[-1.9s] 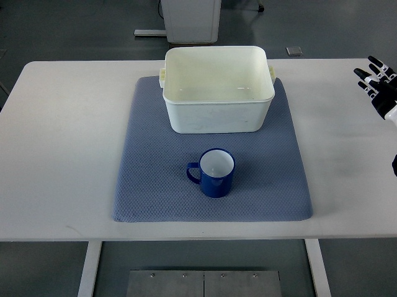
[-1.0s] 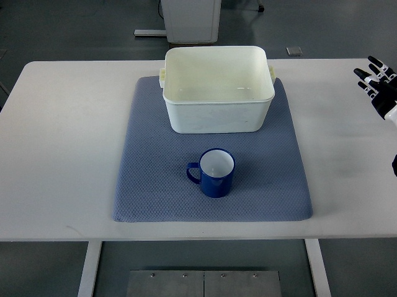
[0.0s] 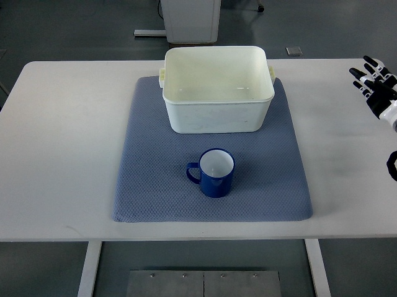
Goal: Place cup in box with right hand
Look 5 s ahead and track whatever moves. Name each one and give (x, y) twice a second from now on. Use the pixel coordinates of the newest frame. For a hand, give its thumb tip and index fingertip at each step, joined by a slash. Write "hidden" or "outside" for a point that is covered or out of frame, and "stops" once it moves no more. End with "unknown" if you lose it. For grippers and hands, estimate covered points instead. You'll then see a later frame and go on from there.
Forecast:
black and white robot hand: (350, 70)/(364, 56) (343, 70)/(357, 57) (344, 69)/(359, 53) (330, 90)/(341, 71) (332, 117)/(336, 88) (324, 142)/(325, 105) (302, 164)/(304, 122) (275, 180)/(279, 134) (248, 182)/(253, 135) (239, 187)/(243, 139) (228, 188)/(233, 140)

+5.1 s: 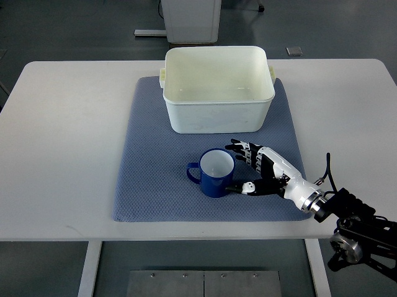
blue mug: (215, 173) (215, 173) (215, 173) (215, 172) (214, 169) (216, 164) (215, 155) (206, 125) (207, 75) (210, 59) (218, 62)
black and white robot hand: (226, 188)/(231, 140) (218, 191)/(223, 142) (209, 189)/(214, 142) (201, 187)/(206, 144) (199, 180)/(199, 149) (201, 175)/(201, 143) (198, 166)/(199, 132) (188, 135)/(190, 100) (188, 82)/(192, 50) (192, 63)/(197, 35) (203, 60)/(210, 35)

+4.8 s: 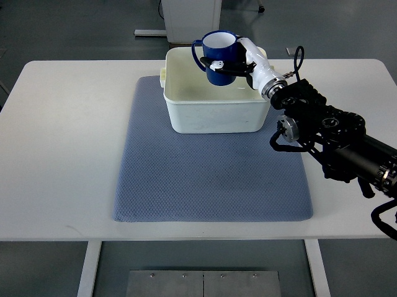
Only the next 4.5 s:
blue mug: (219, 57) (218, 69) (216, 81) (215, 93) (206, 92) (200, 91) stops
black and white robot hand: (201, 59)/(207, 35) (205, 61)/(214, 34) (209, 63)/(220, 32) (213, 64)/(226, 31) (213, 60)/(226, 27) (216, 55)/(230, 22) (240, 48)/(257, 17) (275, 49)/(294, 26) (294, 68)/(312, 50) (313, 88)/(330, 74)

